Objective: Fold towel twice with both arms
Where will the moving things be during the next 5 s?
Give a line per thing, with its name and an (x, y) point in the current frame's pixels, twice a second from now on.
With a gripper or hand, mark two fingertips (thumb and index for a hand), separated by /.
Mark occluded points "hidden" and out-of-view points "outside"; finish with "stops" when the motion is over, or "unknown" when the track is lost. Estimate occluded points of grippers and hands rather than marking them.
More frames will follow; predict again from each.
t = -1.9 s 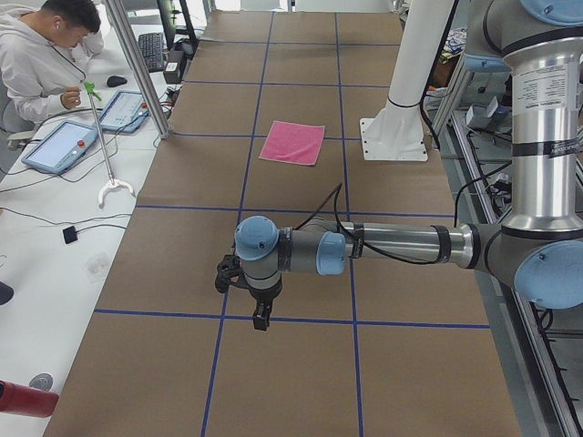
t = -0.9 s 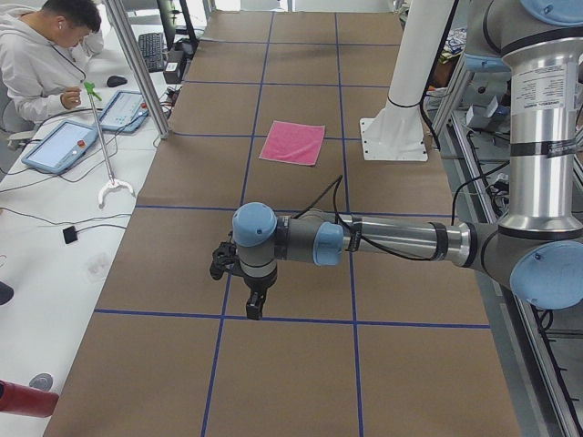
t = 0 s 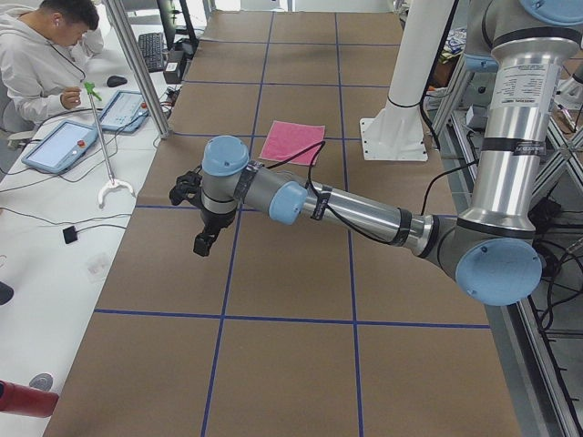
hand on the left: (77, 89)/(80, 92) (77, 89)/(80, 92) (77, 89)/(79, 92) (77, 89)/(79, 92) (79, 80)/(82, 82) (82, 67)/(86, 69) (90, 62)/(94, 63) (106, 72)/(113, 72) (102, 67)/(109, 67) (98, 63)/(104, 63) (95, 63)/(101, 62)
robot's left gripper: (205, 256)/(223, 231) (225, 216)/(237, 192) (258, 184)/(260, 161) (285, 165)/(282, 145) (300, 163)/(297, 143) (312, 165)/(308, 147) (312, 164)/(309, 153) (312, 165)/(310, 156) (312, 168)/(310, 159) stops
robot's right gripper: (276, 3)/outside (273, 16)/(273, 11) (276, 40)/(280, 35) (284, 56)/(291, 53) (295, 70)/(303, 68) (303, 79)/(311, 78) stops

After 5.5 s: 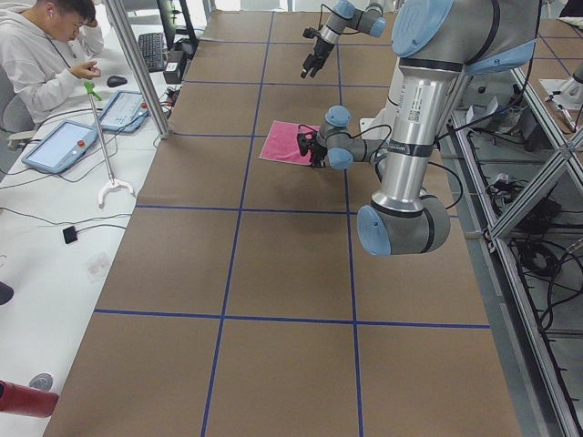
hand on the left: (92, 66)/(97, 63) (85, 74)/(90, 74) (79, 83)/(83, 84) (72, 92)/(76, 95) stops
robot's right gripper: (304, 80)/(312, 79) (304, 80)/(312, 79) (304, 80)/(313, 79) (304, 80)/(313, 80) (309, 86)/(317, 85) (314, 105)/(323, 105) (318, 122)/(328, 120) (319, 126)/(329, 124) (321, 128)/(327, 126) stops

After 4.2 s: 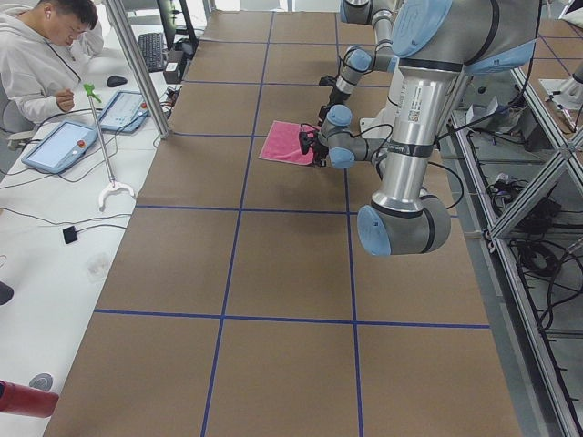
robot's left gripper: (314, 163)/(314, 163) (314, 163)/(314, 162) (314, 162)/(314, 162) (314, 162)/(314, 162) (315, 157)/(315, 157) (318, 146)/(318, 146) (317, 143)/(317, 143) (306, 143)/(306, 143) (296, 142)/(296, 142) (290, 142)/(290, 142) (286, 143)/(286, 143)
robot's right gripper: (320, 128)/(327, 127) (320, 130)/(326, 128) (321, 130)/(325, 129) (322, 129)/(323, 129) (320, 123)/(320, 123) (319, 109)/(319, 109) (315, 108)/(315, 108) (307, 109)/(307, 109) (301, 111)/(301, 111) (295, 108)/(296, 108) (290, 108)/(290, 108)

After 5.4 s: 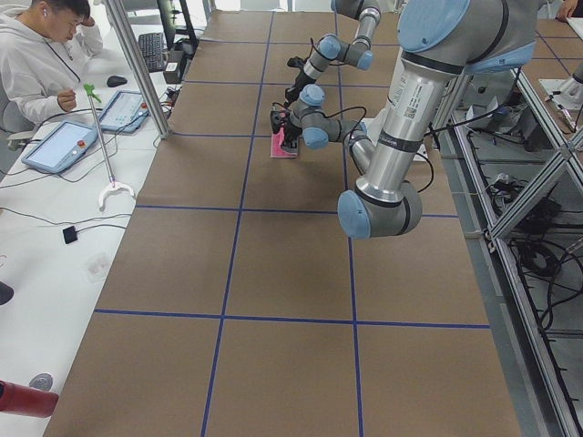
robot's left gripper: (284, 145)/(284, 145) (283, 146)/(283, 146) (282, 146)/(282, 146) (280, 148)/(280, 147) (279, 153)/(277, 140) (286, 155)/(283, 136) (289, 155)/(285, 137) (292, 158)/(286, 142) (295, 154)/(289, 140) (300, 157)/(294, 143) (300, 156)/(295, 146)
robot's right gripper: (287, 108)/(287, 108) (285, 111)/(285, 111) (284, 111)/(284, 111) (281, 111)/(282, 111) (273, 110)/(283, 107) (264, 99)/(274, 93) (258, 76)/(262, 67) (256, 67)/(260, 58) stops

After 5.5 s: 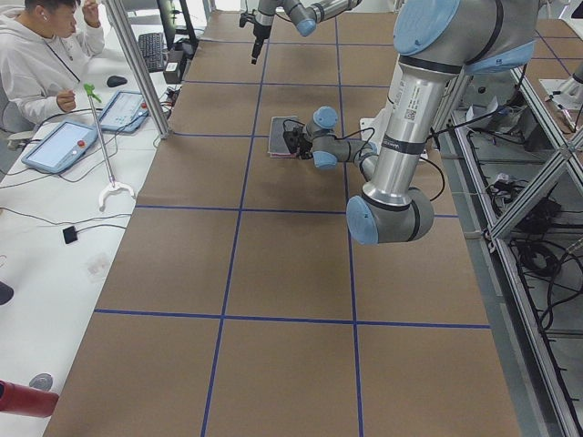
pink and grey towel: (283, 137) (283, 137) (283, 137) (283, 137) (283, 137) (283, 137) (283, 137) (282, 137) (283, 148) stops
hand on the right: (84, 6)/(88, 1) (92, 8)/(100, 3) (88, 11)/(93, 5) (83, 13)/(85, 6) (78, 15)/(78, 6) (78, 15)/(78, 6) (79, 16)/(79, 7) (83, 18)/(83, 9) stops
robot's left gripper: (298, 156)/(294, 146) (297, 157)/(293, 146) (297, 157)/(292, 147) (296, 157)/(292, 149) (295, 156)/(293, 150) (295, 155)/(293, 150) (294, 152)/(294, 152) (292, 149)/(292, 149) (290, 155)/(290, 155) (292, 166)/(292, 165) (290, 148)/(290, 148)
robot's right gripper: (256, 66)/(259, 57) (256, 66)/(259, 57) (256, 66)/(260, 58) (256, 66)/(259, 57) (256, 66)/(259, 57) (256, 66)/(260, 57) (255, 62)/(259, 53) (256, 43)/(257, 34) (259, 34)/(259, 25) (259, 33)/(259, 24) (261, 30)/(261, 21)

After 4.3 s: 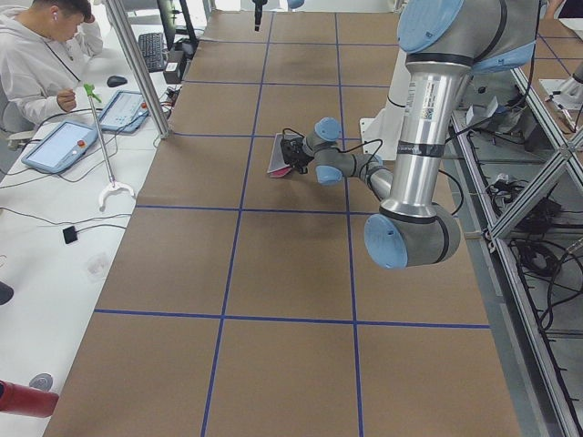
pink and grey towel: (283, 155) (284, 152) (284, 150) (285, 146) (286, 142) stops
robot's left gripper: (292, 166)/(292, 165) (291, 155)/(291, 155) (287, 138)/(287, 138) (288, 132)/(288, 132) (293, 128)/(293, 128) (296, 127)/(296, 127) (296, 127)/(296, 127) (297, 127)/(297, 126) (296, 126)/(296, 120) (296, 126)/(296, 108) (280, 136)/(284, 119)
robot's right gripper: (259, 34)/(259, 24) (260, 31)/(260, 22) (261, 30)/(261, 20) (261, 29)/(261, 20) (261, 29)/(261, 20) (261, 29)/(261, 20) (261, 29)/(261, 20) (261, 29)/(261, 20) (261, 29)/(261, 20) (261, 29)/(261, 20) (266, 21)/(265, 12)

